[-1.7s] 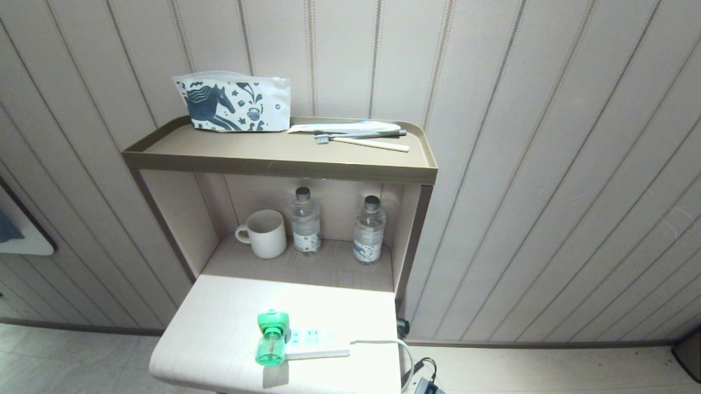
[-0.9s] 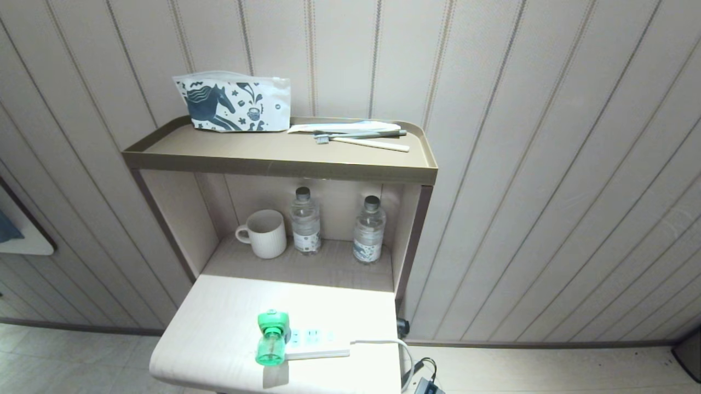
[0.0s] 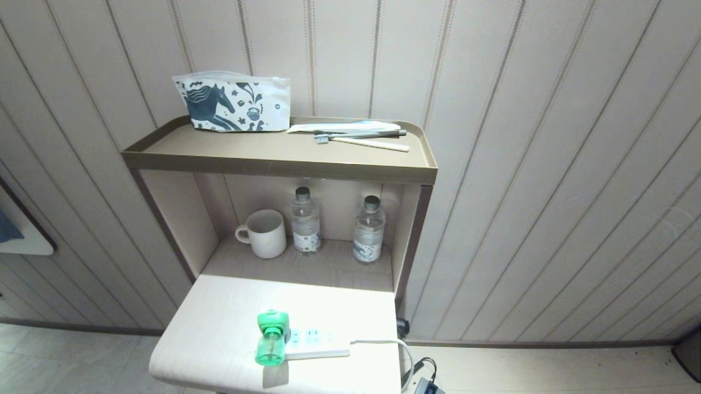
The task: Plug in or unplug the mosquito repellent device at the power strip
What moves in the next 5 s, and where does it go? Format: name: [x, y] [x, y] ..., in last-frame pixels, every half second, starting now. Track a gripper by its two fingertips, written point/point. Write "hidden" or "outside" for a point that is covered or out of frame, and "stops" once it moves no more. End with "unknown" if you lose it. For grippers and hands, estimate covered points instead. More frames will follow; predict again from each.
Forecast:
left gripper: outside [96, 356]/[156, 359] [141, 349]/[196, 349] [188, 342]/[239, 337] [235, 335]/[282, 326] [247, 340]/[300, 329] [244, 337]/[300, 325] [242, 337]/[299, 325] [244, 339]/[301, 327] [251, 338]/[295, 328] [257, 337]/[289, 329]

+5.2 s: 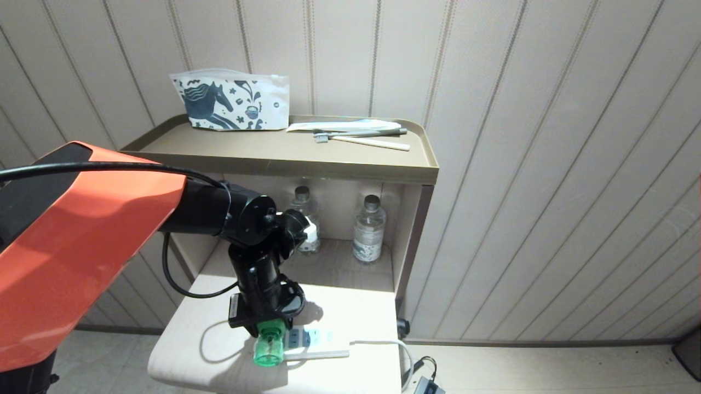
green and white mosquito repellent device: [269, 337] [272, 339] [278, 343] [282, 346] [282, 347] [282, 349] [282, 349] [282, 349] [282, 349] [285, 347] [288, 343]
white power strip: [306, 343] [308, 344] [313, 348] [317, 351] [317, 352] [317, 353] [317, 353] [317, 353] [317, 353] [318, 352] [321, 350]
left gripper: [256, 336]/[289, 328] [258, 337]/[292, 330] [264, 340]/[298, 333] [267, 343]/[301, 336] [267, 344]/[301, 338] [267, 344]/[301, 339] [267, 345]/[301, 339] [267, 345]/[301, 339] [267, 345]/[301, 339] [270, 342]/[304, 337] [273, 339]/[307, 334]
right gripper: outside outside outside [559, 364]/[563, 357] [481, 362]/[485, 356] [402, 361]/[406, 355] [356, 354]/[360, 349] [342, 350]/[345, 345] stops

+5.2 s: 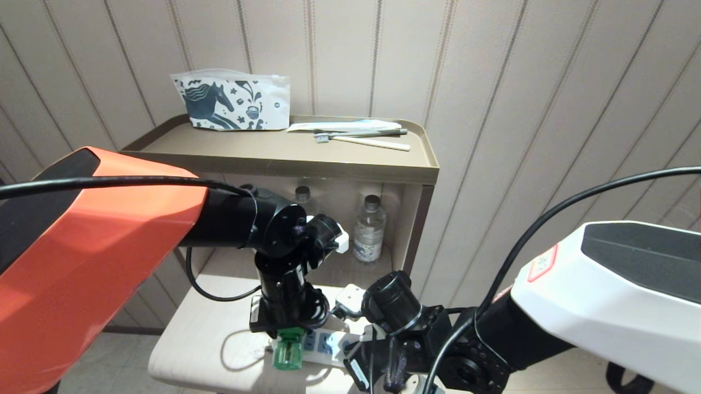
green and white mosquito repellent device: [289, 341] [287, 351] [288, 355] [293, 343] [286, 337] [252, 351] [222, 356] [178, 354] [122, 358] [71, 351] [20, 343]
left gripper: [274, 337]/[308, 333] [271, 345]/[306, 342] [273, 349]/[308, 346] [277, 337]/[311, 334] [271, 332]/[305, 328] [236, 345]/[272, 342] [204, 347]/[248, 341] [163, 336]/[214, 333] [114, 330]/[162, 331] [64, 319]/[106, 323] [13, 309]/[49, 315]
right gripper: [343, 352]/[346, 347] [340, 352]/[343, 347] [340, 349]/[343, 344] [338, 346]/[342, 340] [338, 346]/[342, 340] [349, 352]/[352, 347] [358, 343]/[361, 338] [396, 334]/[400, 329] [432, 334]/[436, 328] outside outside

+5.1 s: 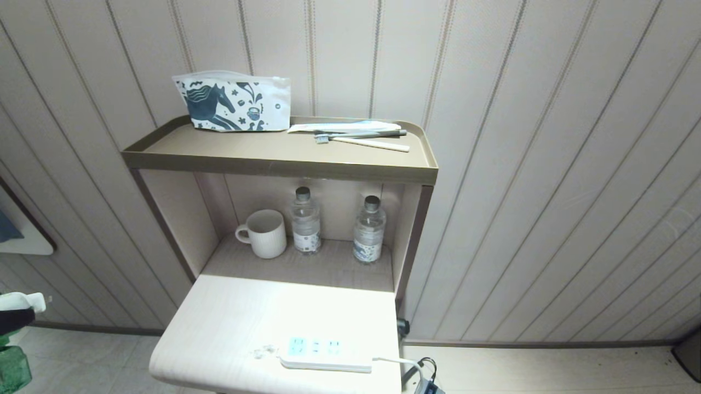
green and white mosquito repellent device: [7, 341] [16, 315] [29, 283] [37, 283] [39, 284] [27, 272] [9, 258] [3, 256] [5, 245] [45, 210] [102, 193]
white power strip: [325, 353] [325, 353] [325, 353] [325, 353] [325, 353] [325, 339] [323, 317] [322, 289] [319, 264] stops
left gripper: [0, 306]/[34, 313] [12, 285]/[53, 289] [25, 255]/[67, 259] [33, 256]/[75, 261] [35, 257]/[77, 262] [18, 245]/[58, 249] [3, 239]/[19, 242] [0, 240]/[6, 242] [0, 224]/[15, 227] [35, 191]/[75, 192] [91, 177]/[138, 177]

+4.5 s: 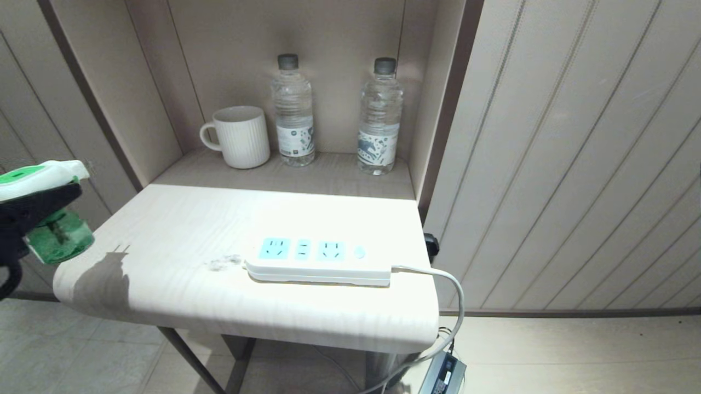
green and white mosquito repellent device: [48, 208] [106, 192] [144, 197] [180, 203] [187, 205] stops
left gripper: [37, 188]/[80, 189] [95, 176]/[142, 176] [129, 181]/[175, 181] [162, 187]/[207, 187] [151, 189]/[215, 182] [102, 146]/[188, 138] outside outside outside outside outside

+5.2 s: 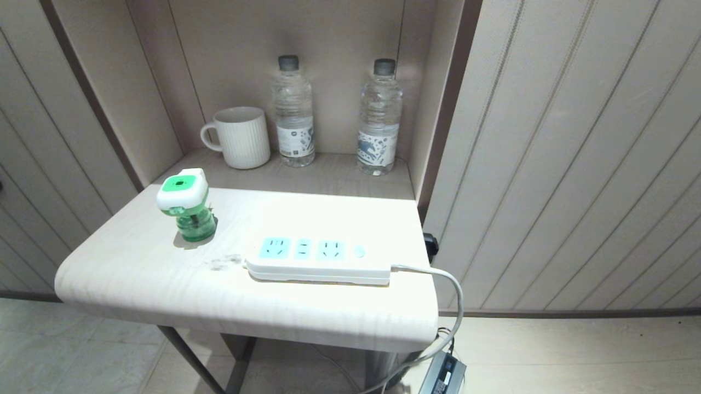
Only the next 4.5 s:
left gripper: outside outside outside outside outside outside outside outside [23, 114]/[92, 104] [60, 131]/[143, 121]

